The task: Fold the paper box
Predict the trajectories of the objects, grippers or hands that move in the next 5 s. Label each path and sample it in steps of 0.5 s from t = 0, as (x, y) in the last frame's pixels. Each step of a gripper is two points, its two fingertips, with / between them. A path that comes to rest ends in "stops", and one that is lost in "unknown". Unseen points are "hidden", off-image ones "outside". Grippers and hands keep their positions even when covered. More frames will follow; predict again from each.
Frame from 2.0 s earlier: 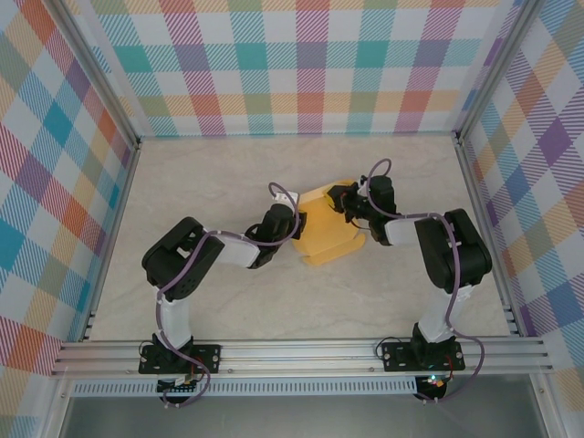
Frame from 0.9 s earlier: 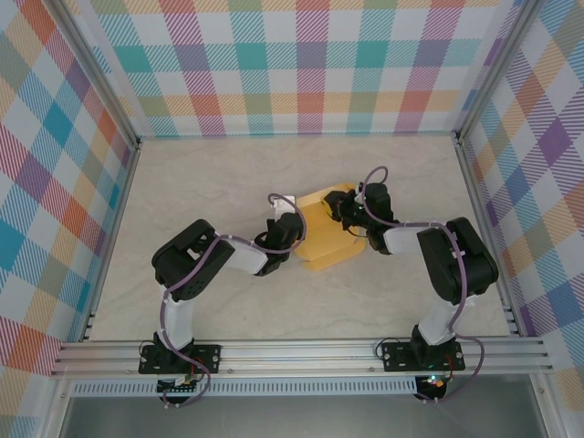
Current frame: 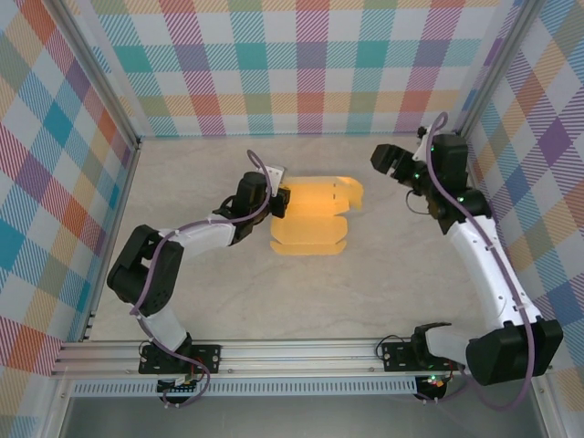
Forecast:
yellow paper box: (313, 214) (312, 234) (325, 243) (331, 250) (324, 249) (324, 248) (333, 252) (341, 256) stops
robot's left gripper: (286, 191)/(287, 192) (311, 198)/(311, 199) (327, 216)/(327, 218) (321, 211)/(327, 221) (312, 210)/(320, 219) (314, 211)/(316, 212) (327, 210)/(329, 211) (338, 217)/(340, 219) (334, 213)/(340, 218) (323, 214)/(332, 223) (330, 215)/(336, 220)
robot's right gripper: (376, 153)/(399, 163) (347, 192)/(365, 194) (333, 216)/(347, 216) (335, 219)/(349, 218) (334, 220)/(347, 219) (333, 217)/(345, 217) (345, 207)/(359, 210) (337, 215)/(349, 218) stops

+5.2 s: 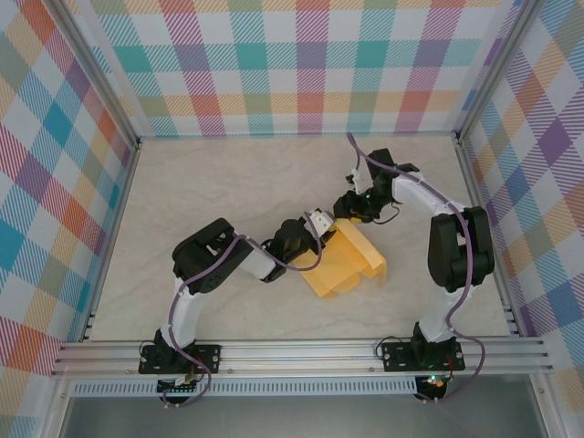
yellow paper box: (339, 257) (338, 253) (334, 253) (332, 257) (328, 261) (323, 267) (322, 272) (324, 273) (325, 274) (326, 272) (328, 269)
robot's left gripper: (328, 217)/(333, 223) (332, 216)/(334, 219) (332, 214)/(335, 217) (323, 223)/(328, 227) (313, 230)/(322, 236) (310, 232)/(319, 238) (316, 236)/(320, 240) (315, 237)/(317, 238) (311, 234)/(317, 238) (305, 238)/(313, 243) (309, 237)/(310, 238)
robot's right gripper: (336, 217)/(346, 220) (337, 213)/(348, 215) (335, 215)/(344, 217) (332, 218)/(341, 220) (327, 222)/(335, 223) (322, 228)/(328, 229) (318, 236)/(324, 236) stops

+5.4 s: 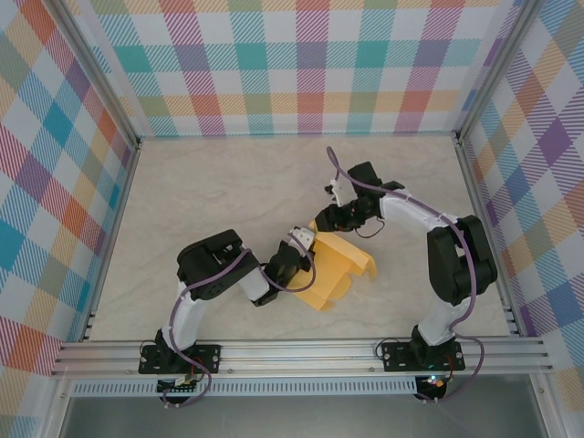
yellow paper box: (328, 267) (322, 256) (315, 244) (308, 233) (303, 220) (295, 222) (300, 215) (301, 215) (307, 219) (314, 221) (319, 222)
robot's left gripper: (308, 234)/(309, 235) (304, 231)/(305, 232) (295, 217)/(296, 218) (284, 219)/(285, 219) (285, 210)/(286, 210) (288, 211)/(289, 212) (292, 207)/(293, 208) (292, 208)/(293, 208) (293, 213)/(294, 214) (290, 218)/(294, 218) (286, 217)/(305, 214)
robot's right gripper: (315, 230)/(322, 230) (312, 226)/(319, 227) (316, 205)/(328, 207) (373, 192)/(388, 198) (358, 212)/(368, 215) (335, 212)/(343, 211) (334, 208)/(342, 207) (329, 209)/(339, 207) (330, 212)/(342, 210) (334, 209)/(342, 208) (340, 209)/(346, 209)

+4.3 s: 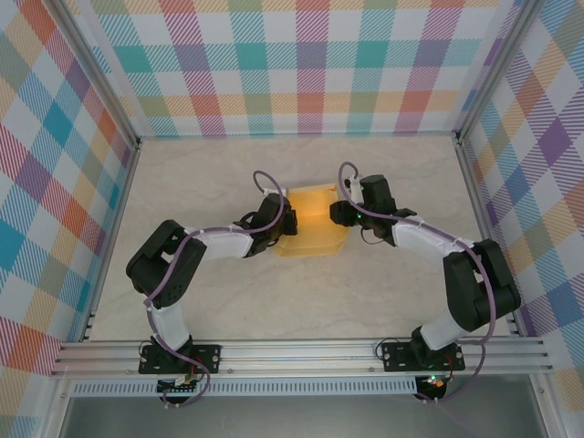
yellow paper box: (310, 221) (318, 222) (319, 222) (316, 231) (311, 245) (309, 254) (310, 251) (311, 250) (308, 249) stops
robot's left gripper: (291, 216)/(292, 216) (290, 219)/(301, 218) (272, 216)/(301, 211) (231, 188)/(261, 178) (272, 206)/(298, 202) (275, 206)/(301, 205) (285, 215)/(308, 215) (288, 210)/(310, 209) (292, 212)/(312, 209) (293, 217)/(311, 211) (293, 218)/(311, 211)
robot's right gripper: (331, 210)/(341, 209) (339, 209)/(345, 209) (340, 211)/(345, 210) (328, 212)/(332, 209) (315, 217)/(318, 212) (320, 237)/(325, 233) (316, 230)/(324, 224) (311, 222)/(321, 217) (312, 217)/(317, 215) (313, 213)/(316, 212) (316, 224)/(325, 222)

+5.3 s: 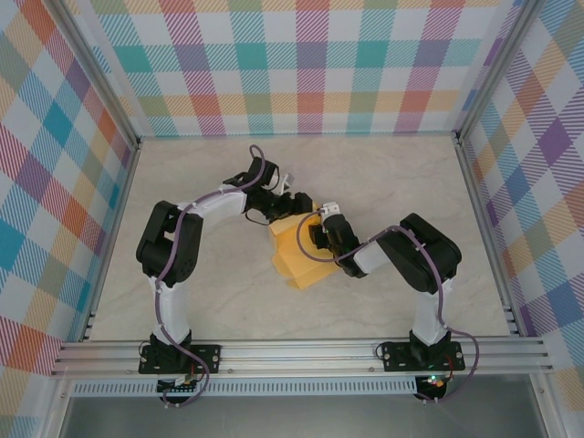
yellow paper box: (306, 248) (306, 248) (308, 249) (309, 250) (311, 253) (312, 254) (314, 252) (315, 253) (322, 258) stops
robot's left gripper: (292, 219)/(311, 212) (294, 220)/(312, 213) (296, 223)/(314, 215) (297, 223)/(314, 215) (298, 226)/(314, 220) (301, 228)/(316, 222) (302, 227)/(317, 222) (304, 228)/(318, 222) (307, 232)/(320, 228) (310, 233)/(326, 229) (307, 228)/(323, 224)
robot's right gripper: (314, 224)/(325, 222) (316, 223)/(322, 221) (314, 223)/(326, 220) (312, 223)/(327, 219) (315, 226)/(326, 220) (316, 228)/(328, 221) (320, 225)/(325, 223) (319, 228)/(331, 221) (316, 236)/(327, 227) (318, 235)/(328, 228) (324, 227)/(335, 221)

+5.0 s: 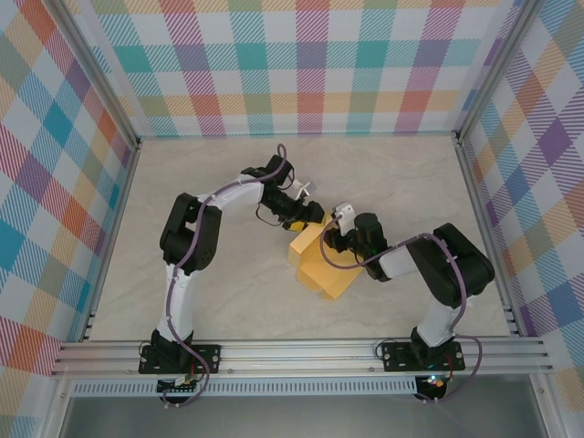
yellow paper box: (327, 257) (320, 253) (315, 255) (314, 249) (315, 245) (314, 240) (313, 235) (323, 238) (327, 246) (325, 249) (324, 250)
robot's left gripper: (308, 229)/(323, 225) (306, 229)/(321, 223) (307, 228)/(321, 222) (308, 221)/(321, 215) (311, 219)/(324, 213) (312, 216)/(326, 209) (275, 179)/(296, 168) (227, 201)/(252, 188) (232, 213)/(257, 200) (238, 220)/(261, 206) (252, 218)/(272, 205)
robot's right gripper: (324, 228)/(335, 221) (319, 222)/(323, 219) (321, 226)/(327, 223) (323, 218)/(325, 217) (327, 216)/(335, 214) (331, 214)/(334, 213) (318, 218)/(319, 217) (312, 210)/(313, 208) (323, 233)/(323, 230) (318, 237)/(317, 224) (307, 212)/(311, 193)

